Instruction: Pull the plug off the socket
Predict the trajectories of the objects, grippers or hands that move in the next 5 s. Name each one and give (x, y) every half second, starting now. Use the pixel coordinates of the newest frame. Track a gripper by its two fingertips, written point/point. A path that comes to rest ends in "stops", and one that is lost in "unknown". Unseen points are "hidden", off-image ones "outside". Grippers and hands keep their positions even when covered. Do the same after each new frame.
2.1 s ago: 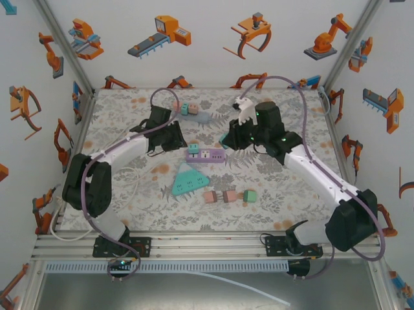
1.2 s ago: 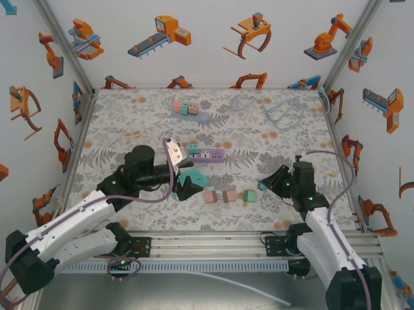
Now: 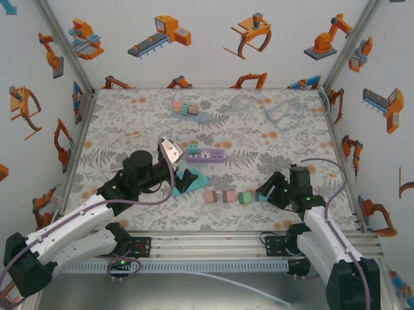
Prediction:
teal cube plug: (193, 149) (193, 149) (193, 149) (193, 149) (193, 149) (193, 149) (193, 146) (193, 144) (203, 136) (224, 151) hidden
robot's left gripper: (182, 149)/(199, 169) (173, 146)/(193, 160) (150, 141)/(171, 137) (156, 150)/(174, 141) (168, 149)/(178, 144) (178, 147)/(184, 144) (179, 149)/(185, 146) (179, 149)/(185, 146) (178, 145)/(184, 143) (182, 133)/(188, 136) (170, 159)/(179, 179)
robot's right gripper: (264, 183)/(272, 191) (267, 166)/(278, 172) (215, 151)/(224, 139) (189, 149)/(191, 133) (186, 152)/(186, 143) (187, 150)/(187, 144) (186, 148)/(186, 142) (186, 147)/(186, 141) (191, 135)/(194, 129) (228, 139)/(233, 139) (208, 176)/(214, 178)

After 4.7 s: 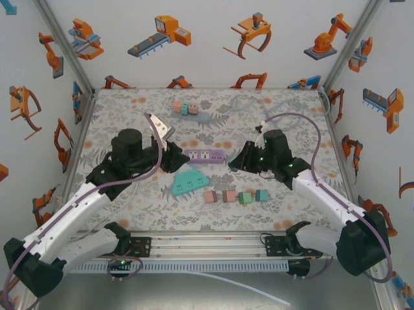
teal cube plug: (234, 164) hidden hidden hidden (197, 200) stops
light blue power strip: (191, 116) (191, 116) (191, 116) (191, 116) (191, 116) (191, 116) (191, 116) (191, 116) (193, 118) (198, 124) (202, 127)
salmon pink cube plug: (177, 107) (177, 107) (177, 107) (177, 107) (177, 107) (177, 107) (177, 107) (177, 107) (179, 112) (184, 120) (188, 125)
narrow teal plug: (185, 109) (185, 109) (185, 109) (185, 109) (185, 109) (185, 109) (185, 109) (185, 109) (187, 113) (193, 119) (197, 124)
dusty pink cube plug: (193, 108) (193, 108) (193, 108) (193, 108) (193, 108) (193, 108) (193, 108) (193, 109) (195, 111) (200, 116) (205, 120)
robot's left gripper: (181, 142)/(189, 149) (163, 166)/(172, 190) (157, 169)/(169, 194) (158, 167)/(170, 191) (162, 159)/(177, 181) (172, 105)/(191, 116) (150, 82)/(163, 73) (166, 105)/(171, 98) (170, 109)/(174, 103) (176, 120)/(180, 114) (177, 124)/(182, 118)
robot's right gripper: (233, 154)/(238, 156) (197, 185)/(203, 187) (192, 190)/(198, 193) (194, 187)/(203, 193) (207, 188)/(218, 193) (240, 156)/(260, 159) (237, 156)/(255, 160) (222, 118)/(239, 125) (221, 102)/(232, 111) (228, 107)/(233, 112) (236, 108)/(242, 113)

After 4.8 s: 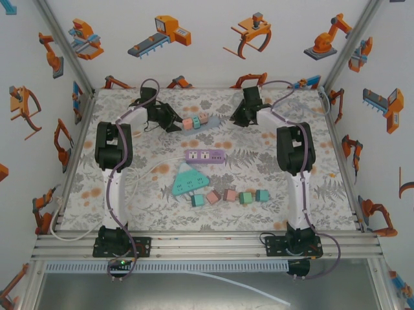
light blue power strip: (201, 126) (204, 130) (206, 133) (209, 137) (210, 139) (212, 141) stops
salmon pink cube plug: (188, 124) (190, 126) (192, 128) (194, 130) (196, 132) stops
narrow teal plug: (196, 123) (198, 125) (200, 128) (202, 131) (204, 133) (206, 136) stops
dusty pink cube plug: (204, 118) (206, 122) (209, 126) (212, 130) (213, 132) (215, 134) (215, 135) (215, 135) (215, 135) hidden hidden
robot's left gripper: (177, 124)/(182, 118) (178, 124)/(182, 118) (179, 126)/(184, 120) (176, 125)/(182, 118) (175, 127)/(182, 121) (176, 116)/(186, 113) (184, 122)/(195, 119) (185, 125)/(195, 122) (187, 124)/(196, 121) stops
robot's right gripper: (236, 112)/(240, 115) (234, 104)/(238, 108) (239, 113)/(240, 114) (248, 126)/(249, 126) (250, 125)/(255, 128) (214, 117)/(223, 109) (205, 132)/(209, 121) (204, 132)/(206, 125) (205, 133)/(206, 127) stops

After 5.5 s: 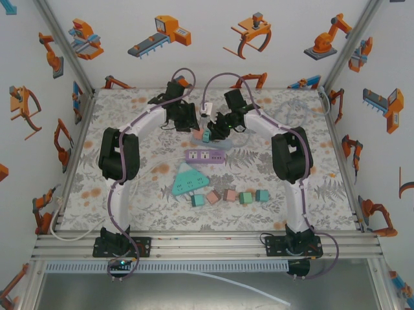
dusty pink cube plug: hidden (217, 136) (217, 137) (217, 138) (223, 135) (230, 133) (235, 144) (240, 164) (245, 183) (244, 185) (243, 187)
robot's left gripper: (190, 124)/(198, 122) (192, 122)/(201, 122) (193, 122)/(201, 122) (193, 122)/(202, 123) (193, 122)/(202, 123) (199, 134)/(208, 135) (194, 119)/(204, 120) (195, 143)/(202, 153) (193, 170)/(195, 192) stops
robot's right gripper: (205, 133)/(206, 128) (205, 132)/(207, 127) (205, 131)/(208, 126) (206, 132)/(208, 127) (203, 115)/(205, 109) (216, 121)/(220, 116) (250, 132)/(255, 133) (253, 166)/(258, 169) (247, 168)/(252, 172) (242, 172)/(247, 175) (245, 173)/(254, 177)

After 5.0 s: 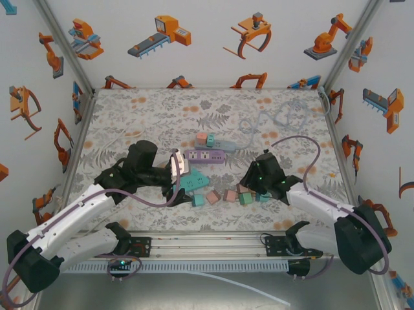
robot's left gripper: (193, 169)/(196, 194) (186, 152)/(198, 172) (169, 119)/(188, 115) (180, 124)/(195, 120) (187, 131)/(199, 127) stops
robot's right gripper: (245, 173)/(254, 177) (248, 158)/(259, 159) (216, 134)/(225, 122) (204, 137)/(207, 124) (203, 141)/(205, 131) (203, 140)/(204, 132) (203, 139)/(204, 131) (203, 138)/(205, 131) (203, 137)/(205, 130) stops

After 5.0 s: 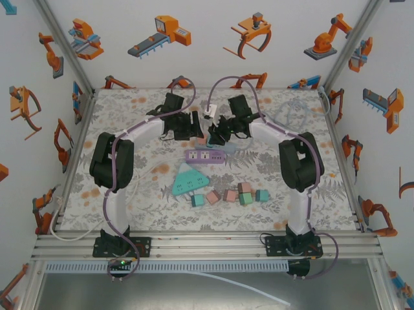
narrow teal plug: (210, 141) (210, 141) (210, 141) hidden hidden hidden hidden hidden (245, 156) (249, 165) (255, 177)
robot's left gripper: (189, 131)/(200, 129) (189, 131)/(200, 129) (189, 131)/(200, 129) (189, 131)/(200, 129) (189, 131)/(200, 129) (189, 131)/(200, 129) (189, 130)/(200, 129) (187, 132)/(200, 130) (183, 124)/(197, 124) (189, 146)/(199, 159) (192, 156)/(199, 174)
robot's right gripper: (204, 135)/(207, 128) (207, 126)/(211, 114) (203, 137)/(205, 127) (202, 142)/(203, 134) (201, 141)/(202, 134) (201, 140)/(202, 133) (201, 134)/(202, 127) (207, 126)/(211, 119) (237, 138)/(245, 139) (256, 166)/(264, 172) (260, 171)/(267, 178)

